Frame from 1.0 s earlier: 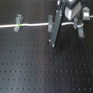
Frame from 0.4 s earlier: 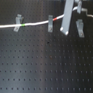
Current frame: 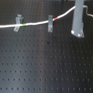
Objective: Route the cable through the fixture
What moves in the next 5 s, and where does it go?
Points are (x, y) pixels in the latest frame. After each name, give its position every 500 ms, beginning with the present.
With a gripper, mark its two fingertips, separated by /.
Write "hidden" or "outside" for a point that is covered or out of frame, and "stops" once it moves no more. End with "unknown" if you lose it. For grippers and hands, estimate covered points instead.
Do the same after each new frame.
white cable with green and red marks: (49, 21) (49, 21) (49, 21) (48, 22) (48, 23) (47, 23) (46, 23) (46, 22) stops
robot gripper: (80, 11)/(82, 10) (83, 10)/(84, 9) (83, 11)/(85, 10) (82, 15)/(84, 14) (81, 18)/(82, 17) (79, 22)/(81, 21) (76, 24)/(77, 23) (72, 27)/(73, 26) (71, 28)/(72, 27) (70, 29)/(72, 28) (70, 29)/(71, 28)

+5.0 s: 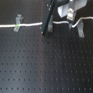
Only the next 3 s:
white cable with green and red marks: (46, 23) (47, 22) (47, 21) (48, 21) (48, 22) (48, 22) (49, 22)
robot gripper: (70, 29)/(71, 28) (72, 19)/(73, 19) (72, 14)/(74, 14) (73, 15)/(74, 14) (73, 19)/(74, 19) (73, 22)/(74, 22) (72, 20)/(74, 21)

